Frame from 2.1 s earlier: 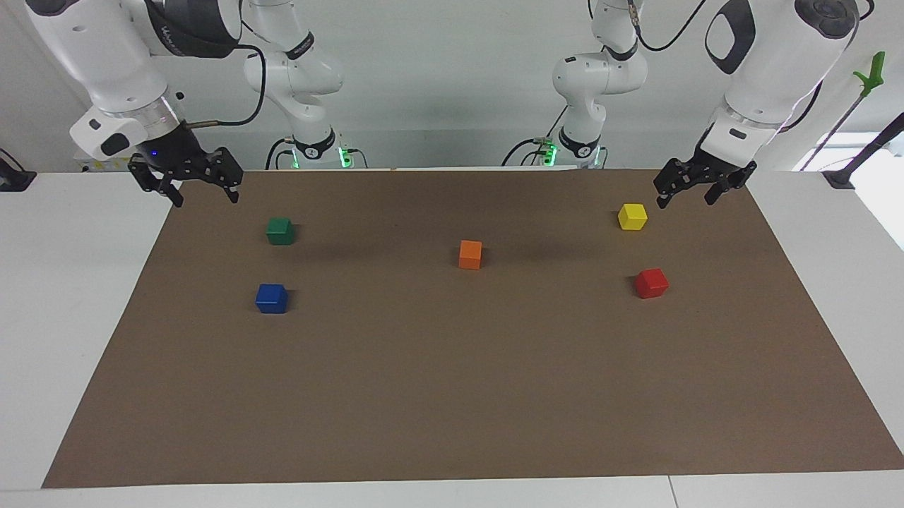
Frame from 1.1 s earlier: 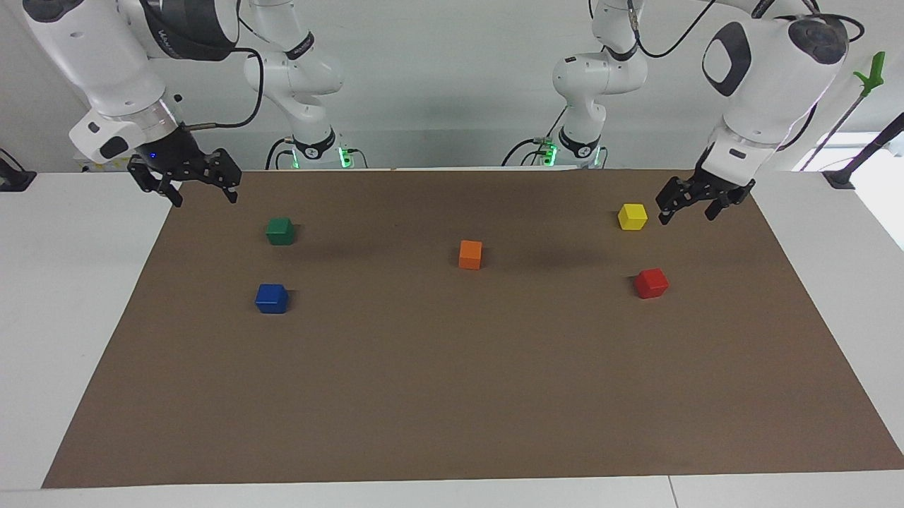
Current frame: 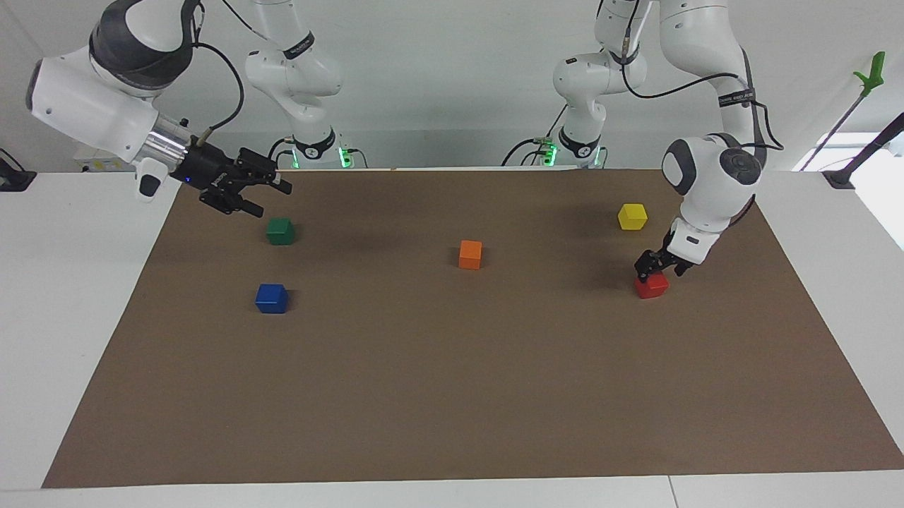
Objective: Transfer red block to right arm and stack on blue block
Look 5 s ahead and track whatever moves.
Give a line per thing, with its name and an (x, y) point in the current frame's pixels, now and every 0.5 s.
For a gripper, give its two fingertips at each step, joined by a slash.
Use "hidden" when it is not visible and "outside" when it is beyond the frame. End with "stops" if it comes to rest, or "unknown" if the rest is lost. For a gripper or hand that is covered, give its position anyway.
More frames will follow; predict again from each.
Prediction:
red block: (651, 284) (651, 284) (653, 281) (599, 229) (546, 151) (490, 150) (465, 148) (461, 149) (464, 151) stops
robot's left gripper: (644, 280)/(678, 272) (641, 285)/(668, 278) (641, 281)/(658, 273) (593, 238)/(603, 222) (542, 164)/(543, 144) (489, 166)/(484, 144) (454, 162)/(449, 142) (461, 165)/(455, 145) (462, 167)/(456, 148) (466, 166)/(460, 147) (473, 169)/(462, 135)
robot's right gripper: (262, 212)/(289, 191) (304, 217)/(314, 188) (363, 200)/(356, 167) (417, 174)/(394, 144) (438, 176)/(407, 152) (456, 173)/(423, 154) (476, 170)/(443, 153) (484, 164)/(454, 149) (486, 160)/(459, 146) (483, 152)/(465, 143) (484, 148)/(466, 139)

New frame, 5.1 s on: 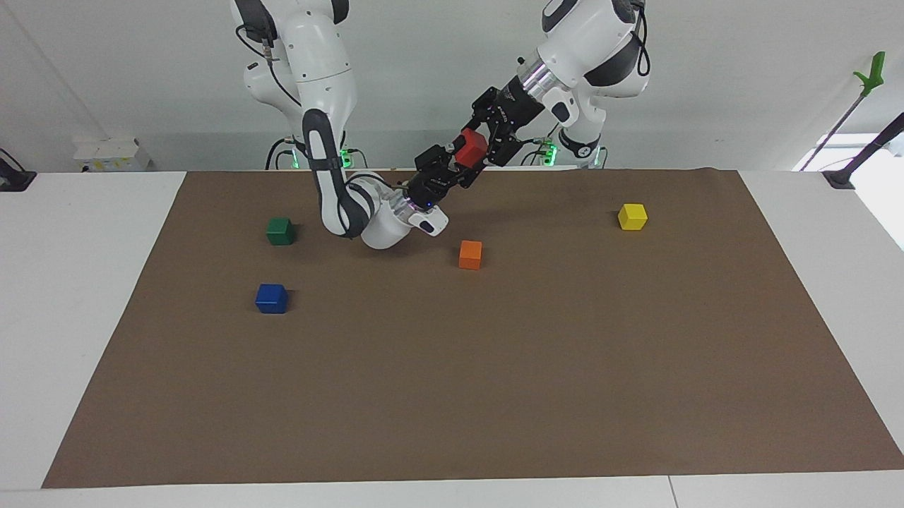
red block: (470, 148) (466, 150) (447, 152) (410, 143) (358, 143) (310, 161) (275, 209) (265, 261) (268, 281) (267, 284) (262, 286)
robot's left gripper: (476, 168)/(464, 135) (522, 170)/(514, 139) (588, 191)/(591, 165) (628, 193)/(647, 173) (652, 214)/(690, 201) (653, 214)/(693, 204) (656, 213)/(701, 210) (655, 215)/(701, 212) (654, 213)/(700, 211) (650, 211)/(696, 210) (652, 203)/(699, 202)
robot's right gripper: (484, 147)/(466, 139) (483, 150)/(465, 141) (459, 150)/(443, 139) (420, 145)/(411, 131) (366, 150)/(368, 133) (294, 173)/(311, 159) (260, 224)/(286, 219) (252, 269)/(277, 270) (262, 284)/(284, 285) (259, 283)/(282, 285) (254, 288)/(276, 291)

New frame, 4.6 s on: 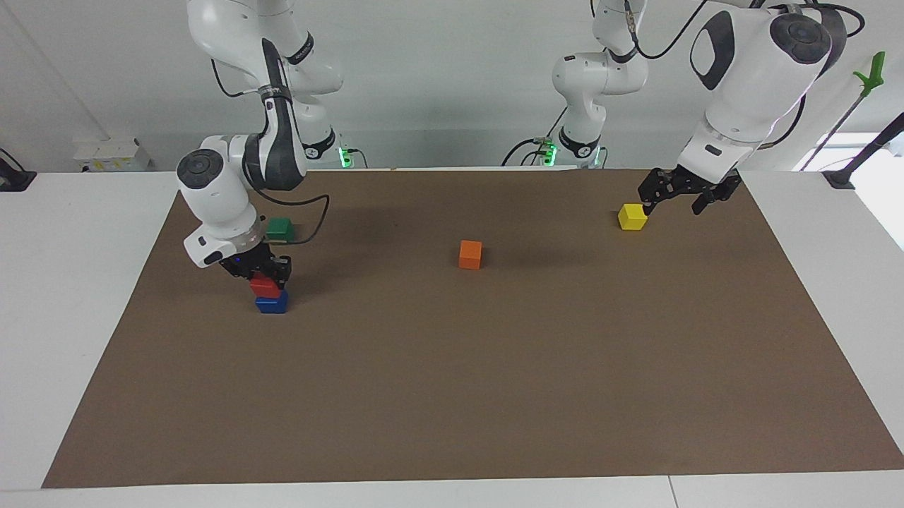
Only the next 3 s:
robot's right gripper: (258, 284)/(280, 286) (254, 287)/(277, 291) (244, 281)/(282, 287) (211, 262)/(256, 263) (191, 207)/(241, 204) (181, 186)/(231, 181) (167, 198)/(220, 195)

